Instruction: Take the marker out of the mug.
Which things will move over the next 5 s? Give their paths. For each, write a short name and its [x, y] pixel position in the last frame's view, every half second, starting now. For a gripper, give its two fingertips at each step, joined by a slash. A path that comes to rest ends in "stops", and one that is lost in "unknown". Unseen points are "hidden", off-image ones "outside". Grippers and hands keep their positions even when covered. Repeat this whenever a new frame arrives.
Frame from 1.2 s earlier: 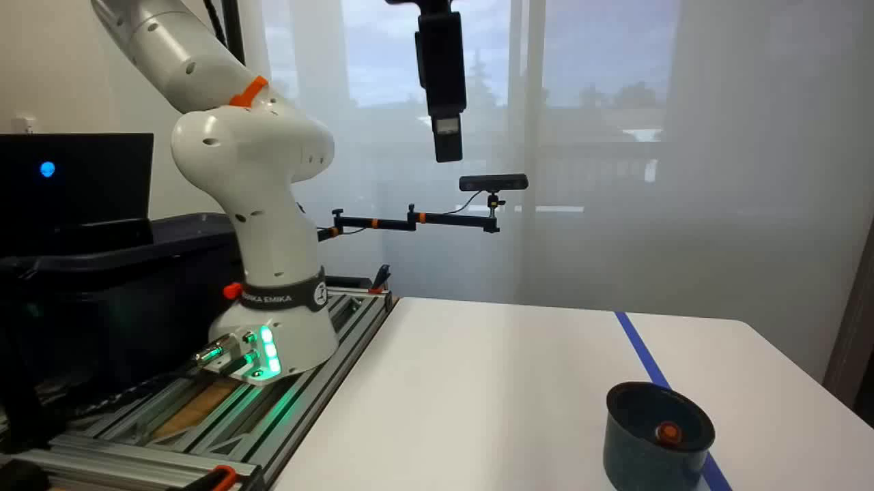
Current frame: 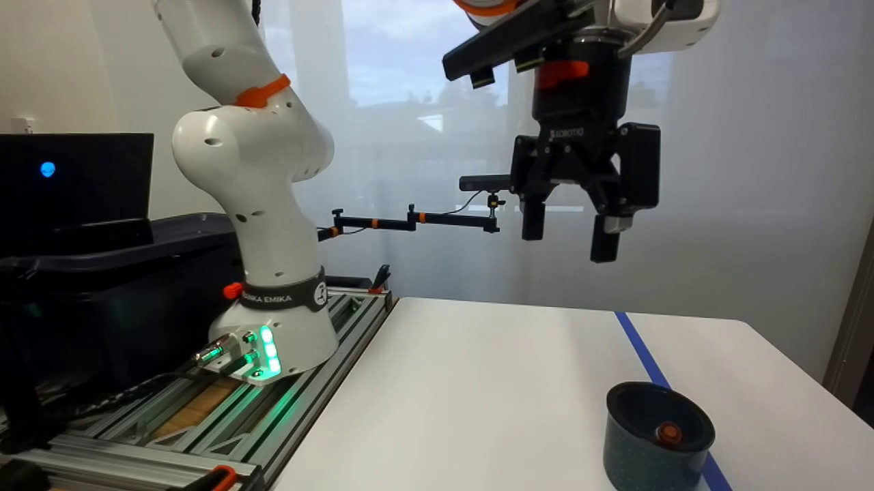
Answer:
white marker with orange cap: [661, 436] [661, 436] [661, 436] [661, 436] [661, 436] [661, 436] [661, 436] [661, 436] [659, 436] [661, 424] [646, 398]
gripper: [600, 262]/[533, 242] [603, 257]/[531, 243] [667, 225]/[550, 244] [759, 283]/[630, 302] [745, 355]/[631, 357] [733, 373]/[633, 371] [720, 414]/[644, 406] [689, 429]/[655, 424] [679, 437]/[645, 430] [673, 436]/[653, 432] [663, 392]/[641, 389]

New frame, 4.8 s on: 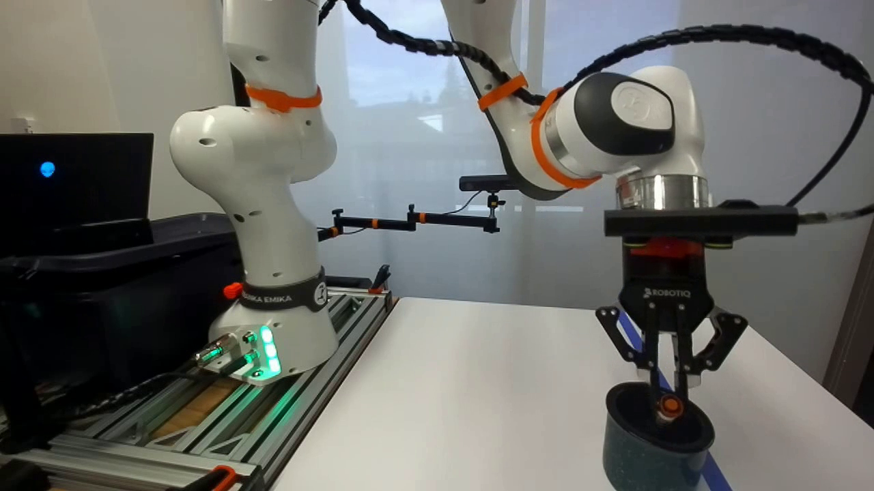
white marker with orange cap: [664, 412] [620, 378] [575, 344] [564, 373] [563, 423] [562, 472] hidden hidden hidden [559, 487] [559, 487]
gripper: [681, 413]/[660, 410] [624, 359]/[603, 358] [586, 345]/[570, 346] [566, 365]/[550, 365] [584, 426]/[567, 427] [574, 490]/[556, 490] outside outside [666, 391]/[550, 368] [637, 239]/[546, 234] [636, 217]/[557, 220]

